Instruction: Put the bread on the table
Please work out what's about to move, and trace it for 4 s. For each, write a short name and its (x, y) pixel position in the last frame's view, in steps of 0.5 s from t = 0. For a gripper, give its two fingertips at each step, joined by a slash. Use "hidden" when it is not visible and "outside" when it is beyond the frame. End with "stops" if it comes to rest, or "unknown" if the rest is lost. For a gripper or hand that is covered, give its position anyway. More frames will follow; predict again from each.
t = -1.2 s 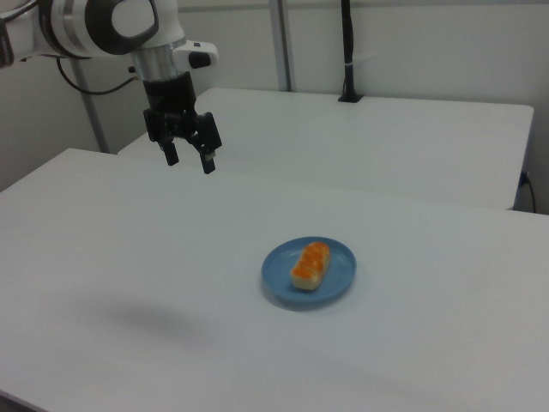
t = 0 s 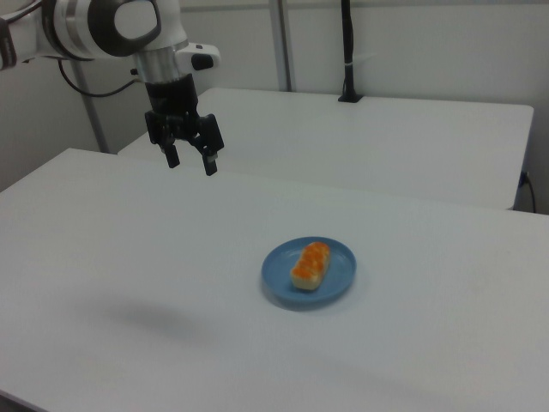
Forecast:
orange-topped bread: (311, 265) (311, 265) (311, 265) (311, 265) (310, 265) (292, 255) (257, 234) (226, 237) (208, 245)
gripper: (210, 171)/(175, 165) (269, 202)/(232, 197) (320, 254)/(283, 248) (322, 260)/(286, 254) (329, 268)/(295, 261) (311, 261)/(293, 257) (277, 238)/(259, 234) (219, 233)/(202, 229) (228, 231)/(199, 226)

